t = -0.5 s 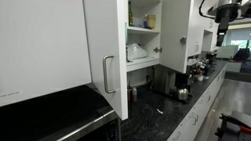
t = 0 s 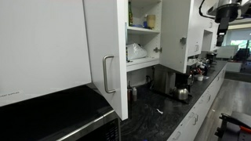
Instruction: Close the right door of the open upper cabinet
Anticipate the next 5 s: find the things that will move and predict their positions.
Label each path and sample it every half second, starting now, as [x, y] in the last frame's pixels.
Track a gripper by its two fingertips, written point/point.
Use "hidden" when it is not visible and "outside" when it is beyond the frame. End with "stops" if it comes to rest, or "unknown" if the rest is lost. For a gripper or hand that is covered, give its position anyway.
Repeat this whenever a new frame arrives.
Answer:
gripper: [218, 46]/[220, 43] [218, 46]/[220, 43] [218, 46]/[220, 43] [218, 46]/[220, 43] [218, 46]/[220, 43] [215, 45]/[215, 42] [212, 43]/[207, 41] [208, 38]/[201, 37] [202, 33]/[193, 34] [198, 26]/[189, 28] [196, 27]/[186, 29]

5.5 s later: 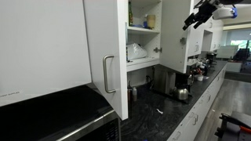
white cabinet door with metal handle: [175, 34] [175, 34] [175, 34] [172, 34] [169, 34] [166, 34] [163, 34] [158, 34] [156, 34] [154, 34] [153, 34]
gripper: [194, 27]/[184, 29] [192, 28]/[182, 30] [189, 30]/[179, 32] [184, 31]/[175, 33] [179, 34]/[171, 35] [171, 39]/[164, 41] [165, 42]/[158, 44] [159, 41]/[153, 43] [156, 39]/[150, 41] [153, 40]/[147, 41] [151, 40]/[145, 39]

